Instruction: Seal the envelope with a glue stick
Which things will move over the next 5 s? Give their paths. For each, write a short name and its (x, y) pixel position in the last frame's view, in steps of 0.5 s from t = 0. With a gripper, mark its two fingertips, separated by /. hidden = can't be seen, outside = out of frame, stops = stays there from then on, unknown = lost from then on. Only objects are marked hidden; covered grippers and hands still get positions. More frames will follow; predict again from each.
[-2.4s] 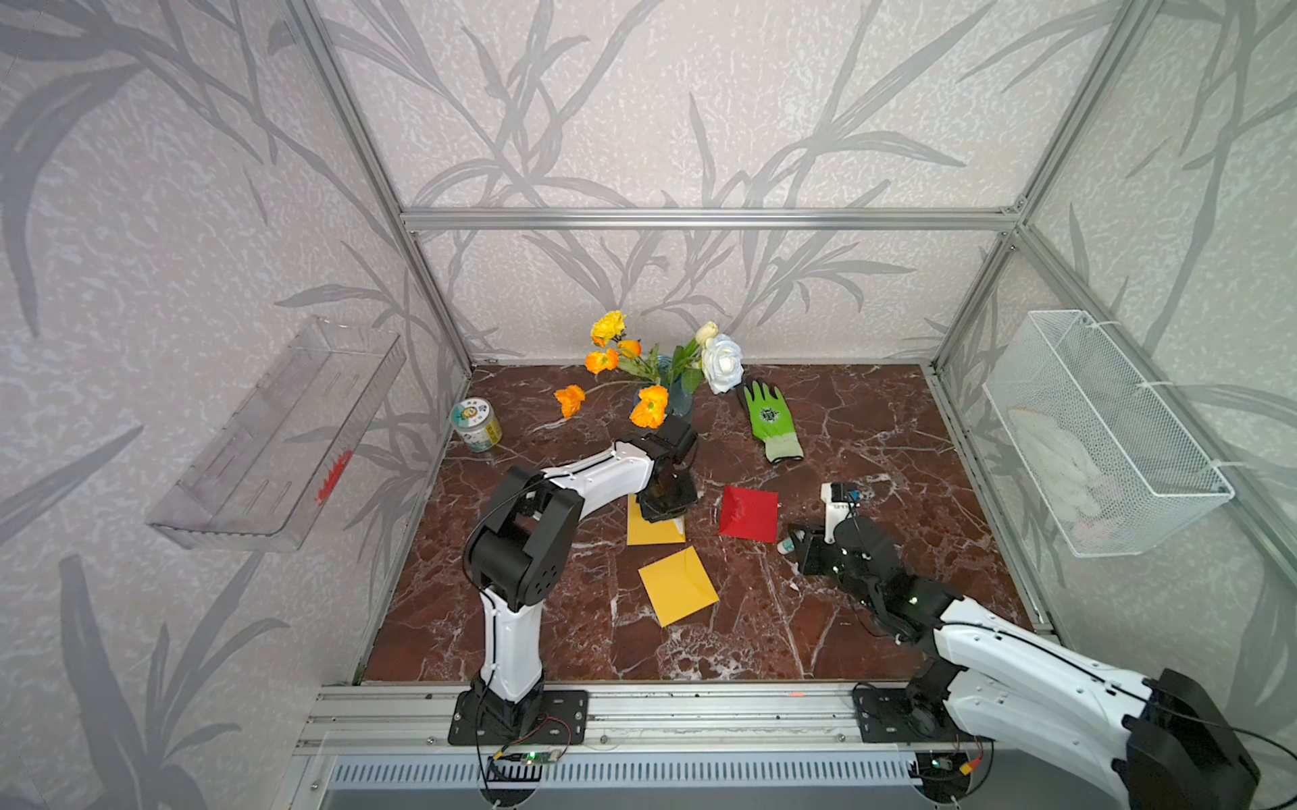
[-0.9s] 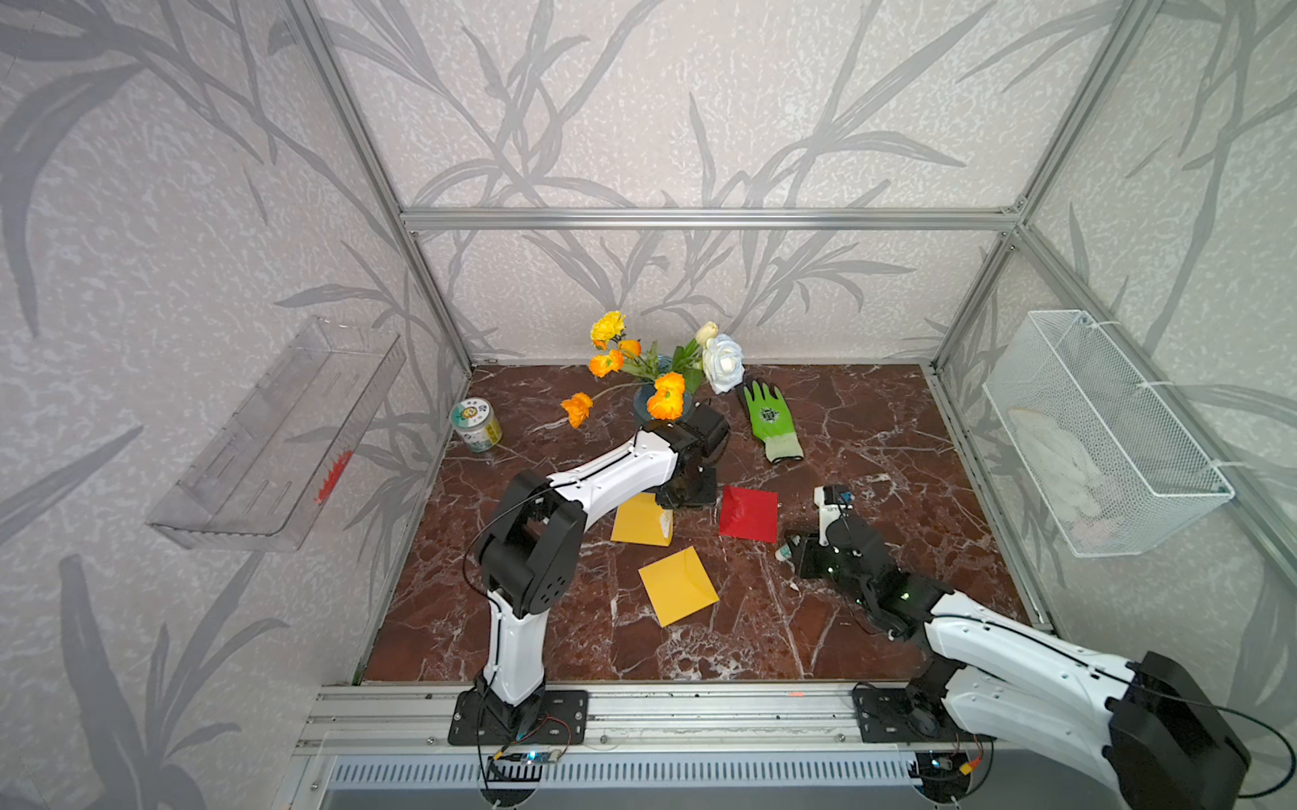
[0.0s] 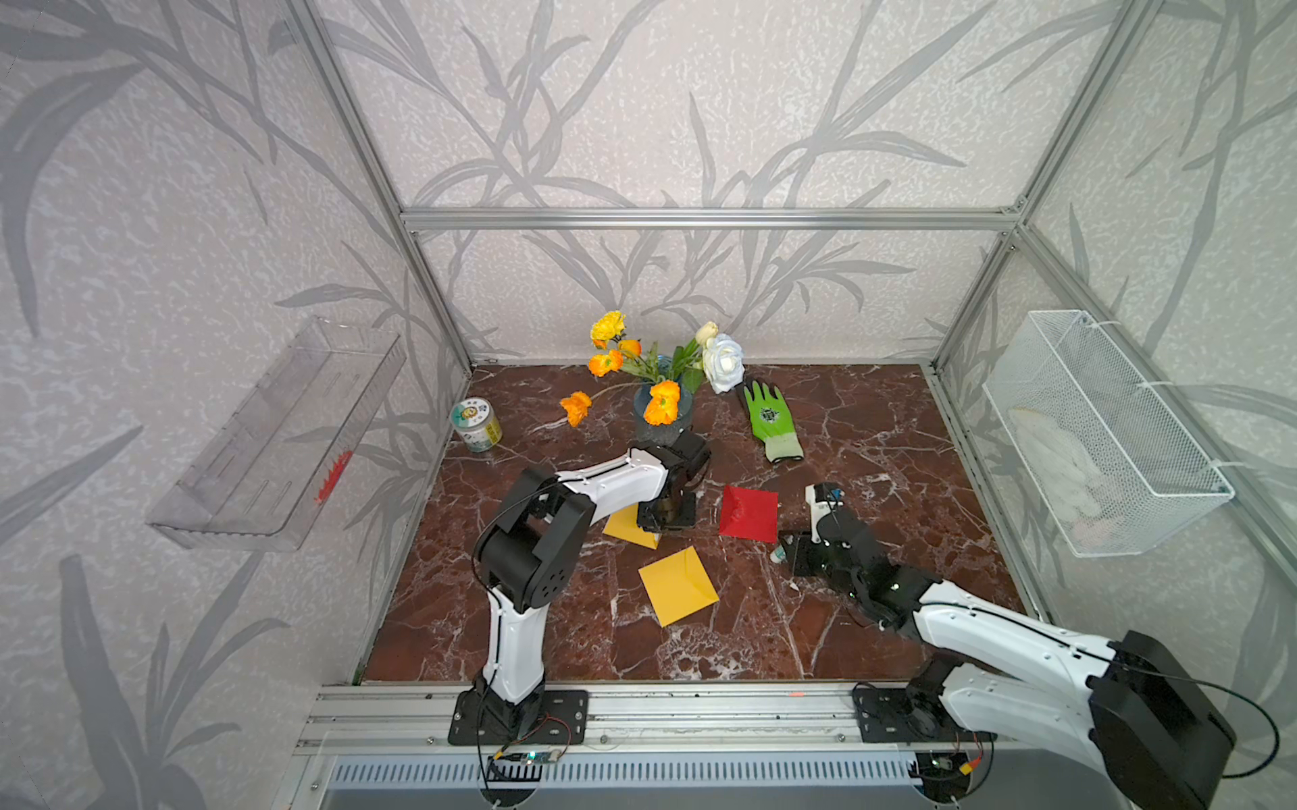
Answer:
right gripper: (780, 543)/(786, 555) (774, 544)/(781, 555) (770, 545)/(778, 555) (770, 545)/(778, 555) (767, 545)/(775, 555) (764, 546)/(772, 555) stops

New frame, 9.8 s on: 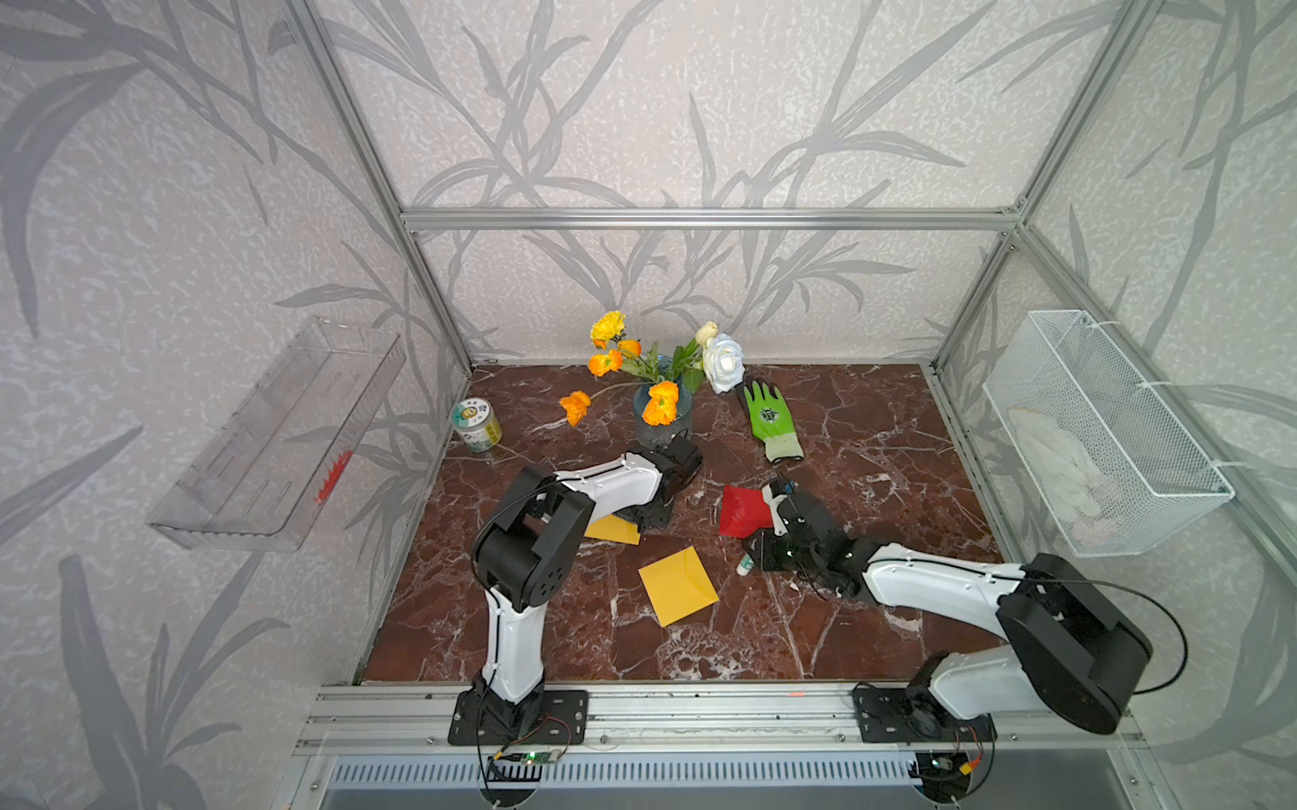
left gripper: (636, 526)/(644, 529) (615, 525)/(624, 527) (605, 524)/(613, 526) (603, 524)/(611, 526) (600, 526)/(608, 529) (605, 534)/(613, 536) (618, 533)/(626, 535) (622, 524)/(630, 526) stops

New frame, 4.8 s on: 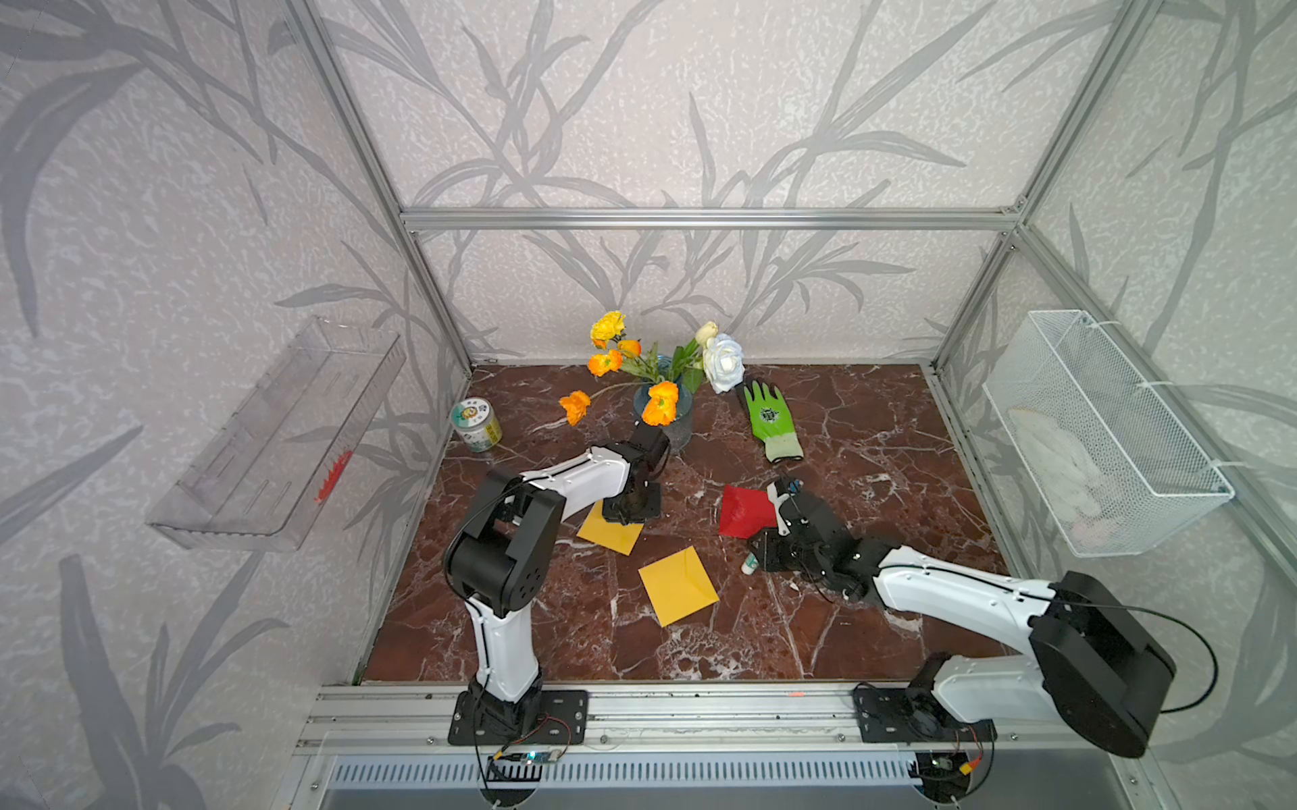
glue stick: (752, 561) (753, 553) (749, 526) (746, 508) (743, 506) (739, 507) (738, 508) (739, 510) (746, 519) (764, 511) (763, 523)
left gripper: (618, 522)/(626, 524) (615, 521)/(624, 523) (625, 513)/(634, 515) (645, 514)/(655, 516) (668, 523)/(678, 525) (683, 525)/(693, 527) (691, 522)/(702, 524) (697, 518)/(707, 520) stops
right gripper: (750, 551)/(760, 559) (751, 543)/(761, 551) (747, 518)/(757, 526) (743, 500)/(753, 508) (739, 498)/(749, 506) (735, 499)/(745, 507) (734, 500)/(744, 508) (735, 502)/(745, 510) (743, 510)/(753, 518) (764, 501)/(772, 511) (763, 513)/(771, 523)

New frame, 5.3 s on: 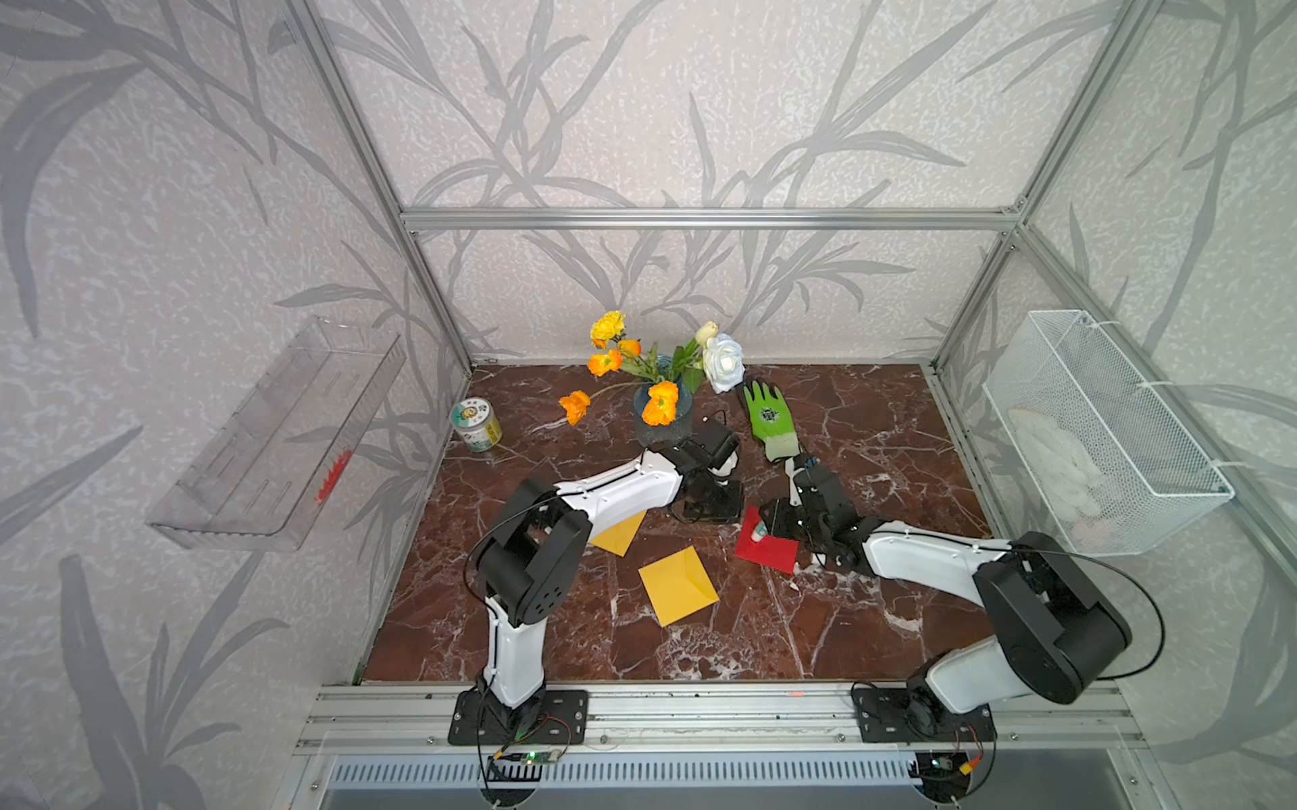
glue stick: (762, 531) (765, 530) (770, 527) (784, 516) (795, 514) (796, 520) (795, 524) stops
left gripper: (711, 520)/(722, 522) (723, 535)/(733, 537) (730, 547)/(740, 549) (730, 547)/(740, 549) (732, 533)/(742, 535) (731, 526)/(741, 528) (732, 529)/(742, 531) (740, 531)/(750, 533) (752, 533)/(762, 535) (756, 529)/(766, 531) (751, 518)/(762, 520)
right gripper: (762, 520)/(770, 531) (765, 520)/(773, 530) (772, 517)/(780, 527) (788, 505)/(796, 516) (799, 504)/(807, 516) (801, 510)/(809, 522) (799, 514)/(807, 525) stops

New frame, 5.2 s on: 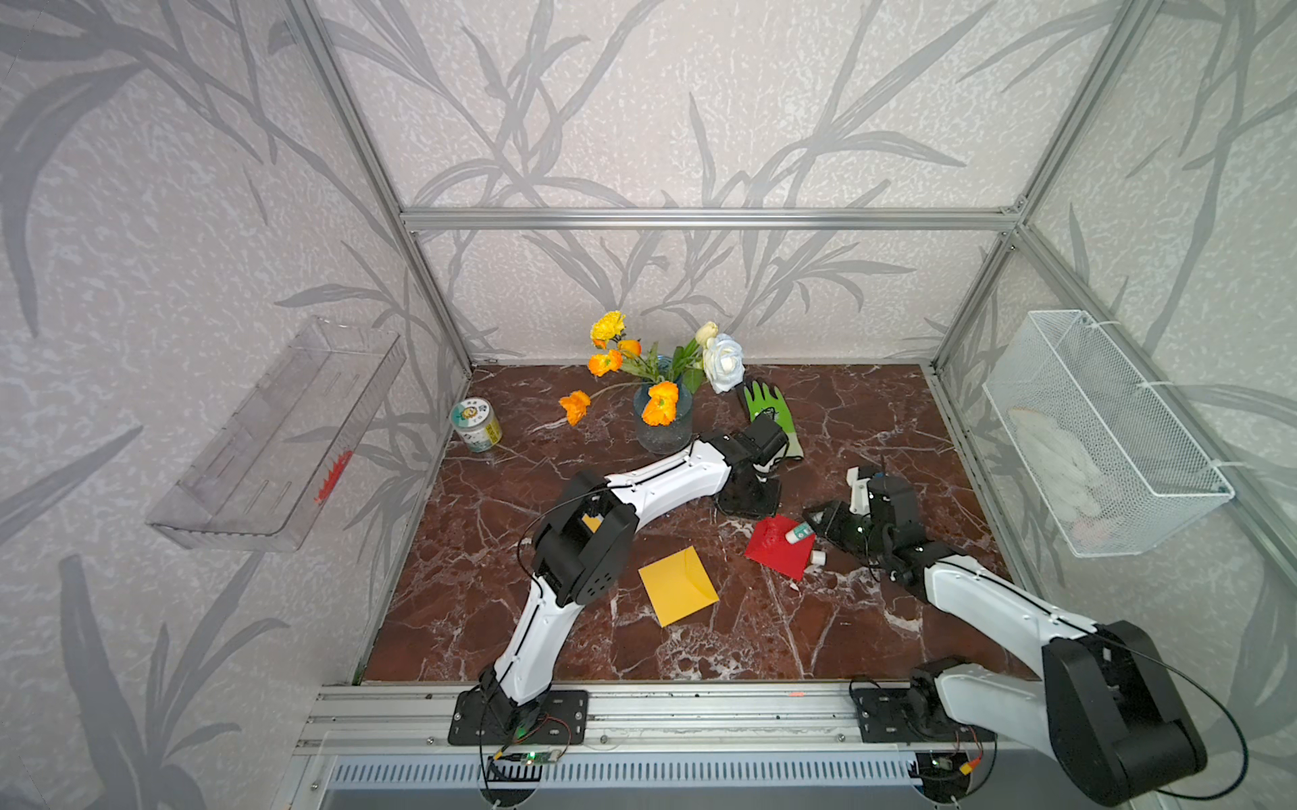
left gripper: (750, 514)/(760, 516) (746, 520)/(756, 522) (748, 522)/(758, 524) (749, 531)/(760, 533) (755, 531)/(765, 533) (768, 539)/(778, 541) (773, 541)/(783, 544) (771, 539)/(781, 541) (762, 524)/(772, 526) (768, 524)/(777, 522) (784, 539)/(792, 531)

